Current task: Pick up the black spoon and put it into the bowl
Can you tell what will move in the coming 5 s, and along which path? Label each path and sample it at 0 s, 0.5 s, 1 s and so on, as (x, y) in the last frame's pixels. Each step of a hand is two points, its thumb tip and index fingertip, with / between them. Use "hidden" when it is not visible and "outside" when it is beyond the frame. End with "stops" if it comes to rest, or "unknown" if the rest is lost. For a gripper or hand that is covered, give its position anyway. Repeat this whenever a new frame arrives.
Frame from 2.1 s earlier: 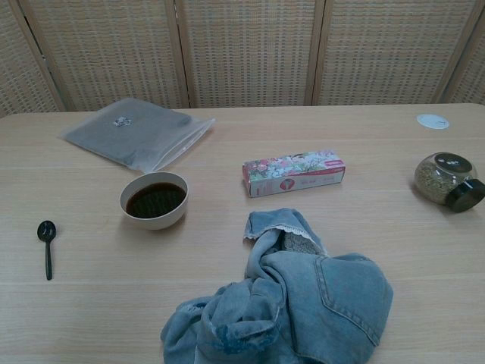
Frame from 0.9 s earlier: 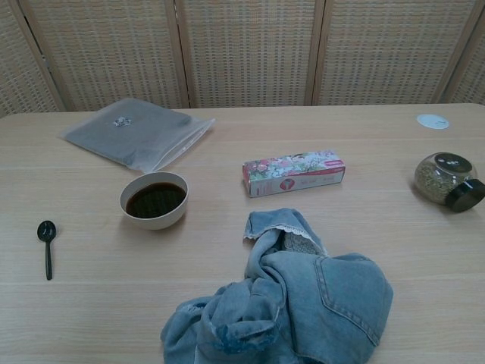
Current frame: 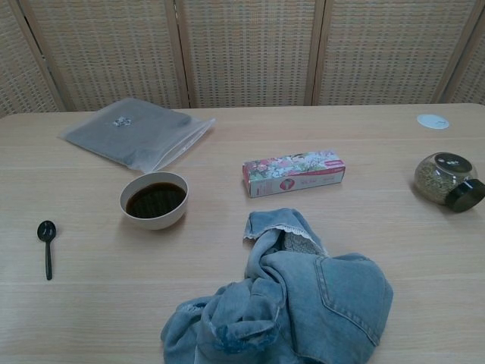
black plastic spoon: (48, 246) (48, 246) (48, 246) (52, 244) (61, 238) (63, 237) (63, 237) (61, 223) (48, 223) (33, 256) (33, 256)
five-fingered robot hand: outside (0, 277)/(17, 249) (0, 284)/(29, 256) (5, 282)/(43, 255) (17, 269)/(66, 245) (21, 254)/(69, 229) (3, 244)/(50, 219) (0, 257)/(40, 232) (1, 262)/(46, 236) (7, 251)/(56, 225) (5, 249)/(52, 222)

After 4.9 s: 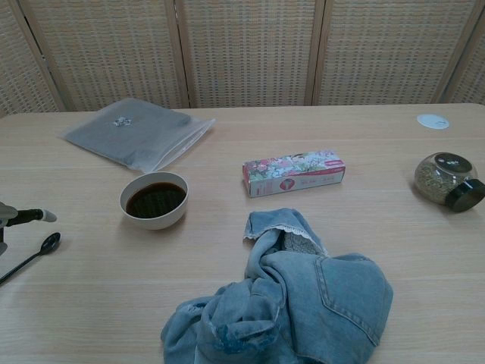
black plastic spoon: (33, 256) (33, 256) (33, 256) (38, 254) (50, 247) (63, 240) (63, 240) (63, 240) (61, 232) (63, 226) (63, 226)
five-fingered robot hand: (5, 246)/(55, 218) (2, 261)/(44, 235) (1, 269)/(47, 242) (13, 263)/(61, 237) (28, 251)/(75, 227) (39, 243)/(86, 220) (9, 273)/(62, 246) (7, 278)/(60, 250) (5, 260)/(55, 235) (11, 240)/(56, 211) (14, 223)/(51, 184)

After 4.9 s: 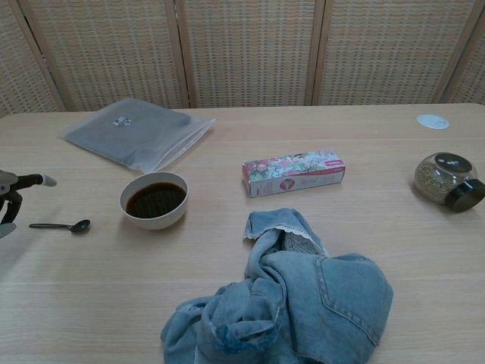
black plastic spoon: (63, 226) (63, 226) (63, 226) (63, 226) (63, 226) (63, 226) (64, 226) (66, 226) (64, 227) (61, 224) (52, 206)
five-fingered robot hand: (14, 226)/(55, 184) (13, 211)/(37, 187) (15, 217)/(28, 198) (22, 226)/(31, 208) (31, 229)/(39, 213) (36, 231)/(43, 215) (42, 226)/(48, 218) (42, 228)/(48, 221) (43, 229)/(47, 224) (39, 227)/(42, 221) (27, 204)/(30, 199)

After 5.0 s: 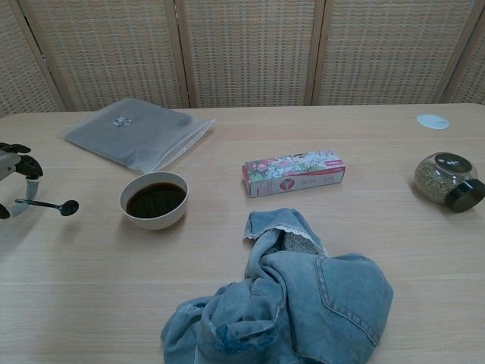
black plastic spoon: (52, 206) (60, 181) (92, 162) (124, 176) (150, 184) (160, 183) (154, 183) (154, 186) (157, 185) (152, 189) (156, 189)
five-fingered robot hand: (27, 204)/(30, 199) (35, 171)/(39, 166) (70, 145)/(75, 141) (107, 155)/(113, 151) (138, 162)/(144, 159) (152, 163)/(157, 159) (145, 163)/(151, 159) (147, 167)/(153, 163) (150, 166)/(155, 162) (144, 170)/(150, 166) (150, 170)/(156, 165)

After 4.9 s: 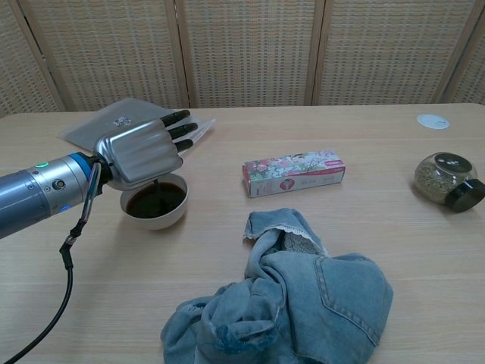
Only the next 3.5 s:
black plastic spoon: (158, 190) (147, 186) (157, 189) (146, 189) (139, 192) (145, 193) (149, 194) (149, 195)
five-fingered robot hand: (153, 171)/(159, 166) (139, 168)/(144, 163) (149, 171)/(155, 166) (136, 171)/(142, 165) (120, 175)/(149, 158) (85, 180)/(129, 128) outside outside

